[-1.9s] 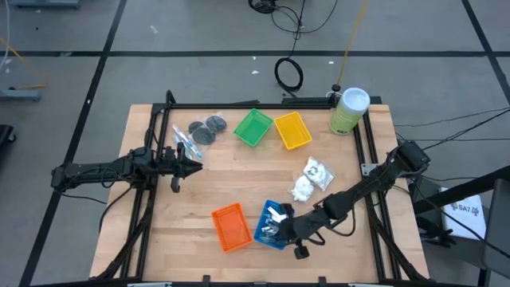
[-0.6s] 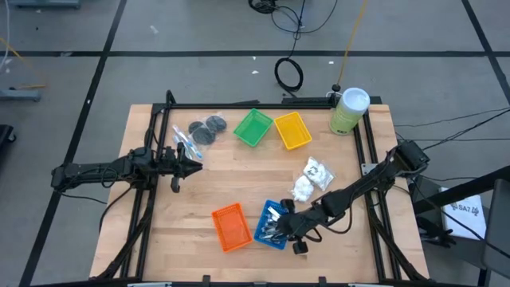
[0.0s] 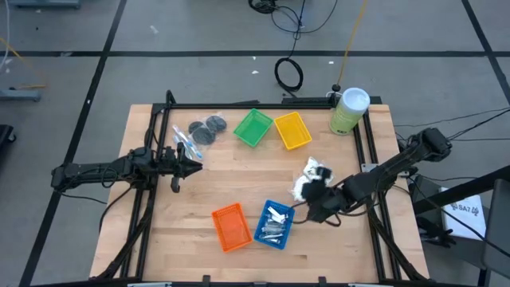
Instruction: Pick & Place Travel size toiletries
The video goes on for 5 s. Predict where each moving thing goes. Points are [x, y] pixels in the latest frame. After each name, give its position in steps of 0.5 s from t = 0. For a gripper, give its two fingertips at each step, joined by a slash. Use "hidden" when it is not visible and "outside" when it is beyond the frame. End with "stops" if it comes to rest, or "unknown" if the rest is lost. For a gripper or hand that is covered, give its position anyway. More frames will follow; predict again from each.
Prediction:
clear packet of white cotton: [320, 175] [320, 175] [320, 174] [317, 172] [311, 167] [296, 147] [290, 121] [289, 122] [289, 124] [288, 127] [287, 128]
robot's right gripper: [301, 194]/[303, 188] [315, 180]/[321, 171] [316, 181]/[320, 176] [317, 178]/[317, 178] [309, 175]/[309, 175] [299, 144]/[299, 144] [290, 117]/[290, 117] [289, 117]/[289, 117] [288, 121]/[289, 120] [288, 122]/[293, 115] [292, 132]/[296, 125]

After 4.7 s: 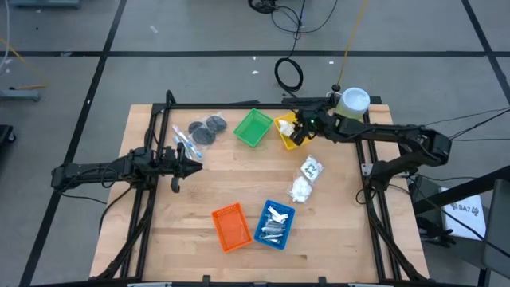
labelled white cotton packet: [311, 168] [311, 168] [311, 168] [311, 168] [308, 168] [297, 152] [293, 128] stops
robot's right gripper: [293, 118]/[299, 111] [298, 147]/[301, 140] [307, 165]/[311, 159] [308, 166]/[311, 160] [308, 162]/[309, 162] [299, 148]/[299, 148] [295, 122]/[295, 122] [294, 117]/[294, 117] [292, 118]/[292, 118] [290, 120]/[293, 116] [285, 133]/[288, 123]

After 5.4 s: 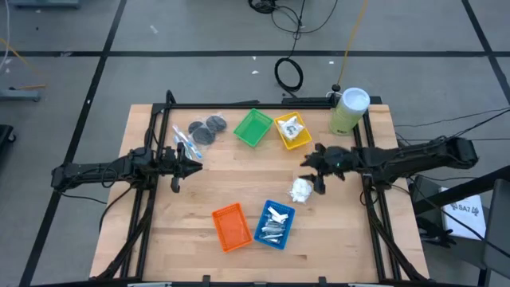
bag of white cotton balls: [301, 189] [301, 189] [301, 190] [299, 183] [295, 165] [291, 147] [293, 129] [292, 132] [292, 134] stops
robot's right gripper: [297, 173]/[298, 162] [300, 186]/[302, 176] [301, 187]/[302, 179] [301, 184]/[302, 182] [298, 177]/[298, 177] [296, 143]/[296, 143] [300, 125]/[300, 125] [296, 131]/[296, 131] [296, 132]/[296, 131] [296, 126]/[302, 119] [306, 132]/[312, 124]

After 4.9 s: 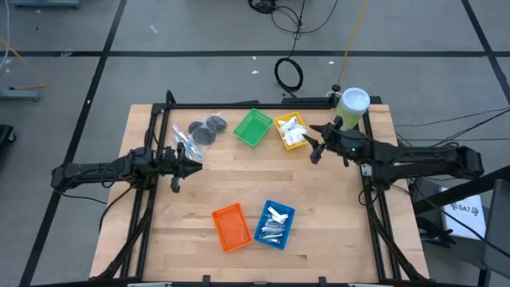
robot's left gripper: [203, 166]/[203, 168] [203, 166]/[203, 168] [203, 166]/[203, 168] [203, 166]/[203, 168] [203, 161]/[203, 163] [199, 142]/[200, 145] [192, 145]/[200, 149] [173, 152]/[183, 152] [175, 155]/[184, 155] [173, 156]/[182, 156] [180, 156]/[180, 156]
robot's right gripper: [304, 130]/[310, 123] [315, 141]/[319, 132] [321, 158]/[323, 148] [319, 162]/[320, 153] stops

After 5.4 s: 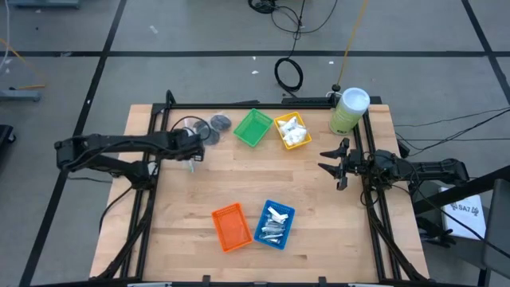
wrapped pale blue toothbrush: [190, 144] [195, 145] [213, 154] [230, 179] [234, 209] [237, 222] stops
robot's left gripper: [185, 152]/[185, 152] [194, 153]/[194, 153] [212, 160]/[212, 160] [225, 182]/[225, 182] [232, 212]/[232, 212] [236, 225]/[236, 225] [234, 217]/[236, 222] [238, 202]/[241, 210] [218, 168]/[223, 171] [200, 150]/[210, 151] [196, 147]/[208, 148]

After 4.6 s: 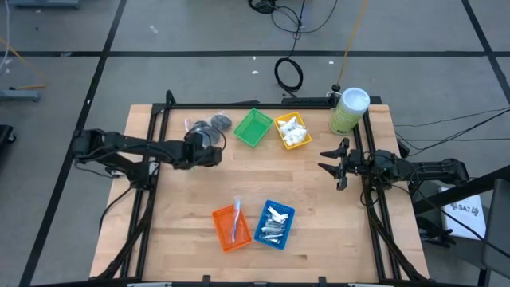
wrapped blue and white toothbrush: [202, 145] [202, 145] [203, 146] [206, 150] [216, 171] [230, 203] [236, 222] [242, 221] [245, 210] [242, 206] [239, 212]
robot's left gripper: [200, 149]/[211, 149] [196, 147]/[208, 148] [198, 148]/[205, 149] [203, 151]/[204, 151] [219, 167]/[220, 168] [229, 201]/[228, 202] [235, 218]/[234, 219] [239, 218]/[237, 222] [243, 218]/[243, 221] [231, 203]/[232, 205] [240, 216]/[241, 217]

